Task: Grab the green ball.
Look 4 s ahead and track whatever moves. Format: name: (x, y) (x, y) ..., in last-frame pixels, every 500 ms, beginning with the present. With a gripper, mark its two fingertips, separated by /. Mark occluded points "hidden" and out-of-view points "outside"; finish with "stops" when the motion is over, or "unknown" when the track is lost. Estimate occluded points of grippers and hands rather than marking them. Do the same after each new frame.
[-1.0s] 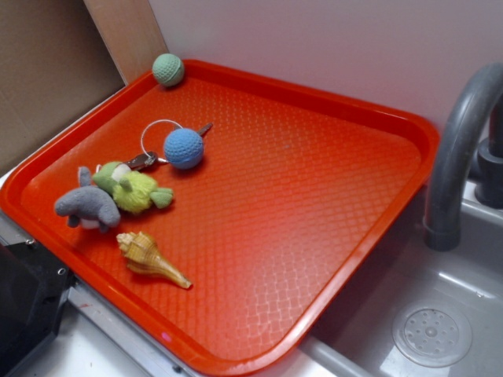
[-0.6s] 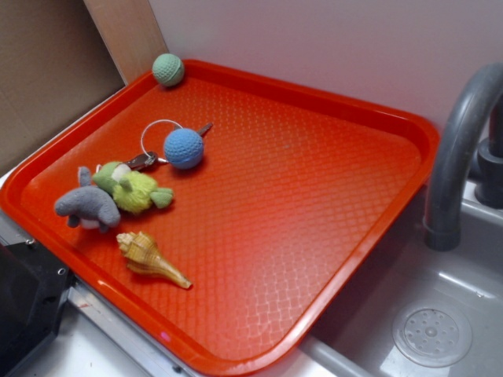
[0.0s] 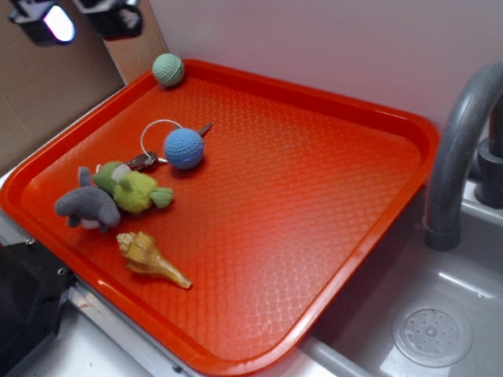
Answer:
robot's right gripper: (81, 40)/(132, 35) (130, 53)/(180, 58) (123, 48)/(167, 55) (124, 42)/(167, 50) (136, 48)/(180, 54) (147, 58)/(190, 65) (153, 61)/(195, 69) (163, 68)/(192, 76) (168, 71)/(186, 76)

